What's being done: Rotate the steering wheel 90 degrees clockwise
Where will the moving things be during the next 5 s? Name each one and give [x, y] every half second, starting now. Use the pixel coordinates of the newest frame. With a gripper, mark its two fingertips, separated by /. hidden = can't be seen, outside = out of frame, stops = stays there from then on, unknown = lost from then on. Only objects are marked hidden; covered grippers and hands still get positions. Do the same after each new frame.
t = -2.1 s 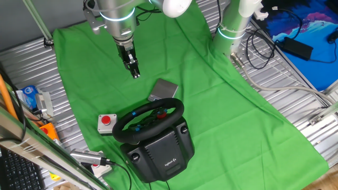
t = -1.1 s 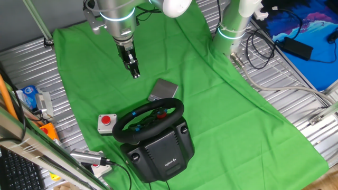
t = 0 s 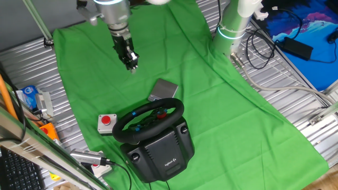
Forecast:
gripper: [134, 73]/[128, 68] [131, 71]/[131, 71] [132, 71]/[132, 71] [132, 71]/[132, 71] [132, 71]/[132, 71] [132, 71]/[132, 71] [132, 71]/[132, 71] [132, 71]/[132, 71] [132, 71]/[132, 71] [132, 74]/[132, 74] [138, 86]/[138, 86]

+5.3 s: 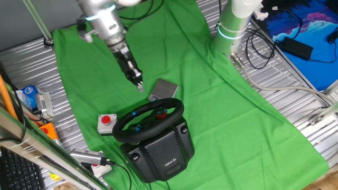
gripper: [141, 90]/[141, 90] [150, 98]/[150, 98] [154, 104]/[154, 104] [154, 104]/[154, 104] [154, 104]/[154, 104] [154, 104]/[154, 104] [156, 104]/[156, 104] [160, 103]/[160, 103] [164, 105]/[164, 105] [166, 108]/[166, 108] [170, 109]/[170, 109]

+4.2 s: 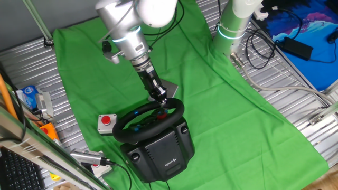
gripper: [165, 107]/[165, 107] [168, 109]/[168, 109] [169, 109]/[169, 109] [169, 113]/[169, 113] [169, 117]/[169, 117] [167, 122]/[167, 122] [166, 122]/[166, 122] [168, 120]/[168, 120] [169, 118]/[169, 118] [170, 116]/[170, 116] [167, 111]/[167, 111]

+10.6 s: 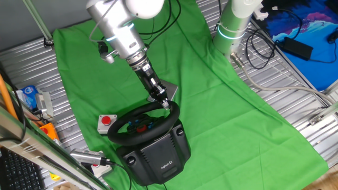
gripper: [168, 107]/[168, 107] [167, 108]/[167, 108] [166, 107]/[165, 106] [167, 105]/[164, 104] [171, 103]/[162, 102] [171, 102]/[161, 102] [171, 102]/[161, 103] [171, 102]/[161, 103] [170, 101]/[160, 102] [165, 101]/[157, 102] [165, 101]/[158, 102]

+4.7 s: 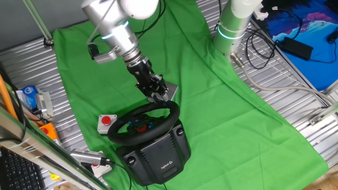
gripper: [166, 100]/[158, 101] [166, 100]/[159, 101] [166, 100]/[159, 101] [167, 99]/[160, 101] [167, 99]/[159, 102] [167, 100]/[159, 103] [167, 99]/[158, 104] [171, 100]/[163, 105] [175, 99]/[163, 105] [176, 102]/[165, 107] [177, 104]/[168, 108]

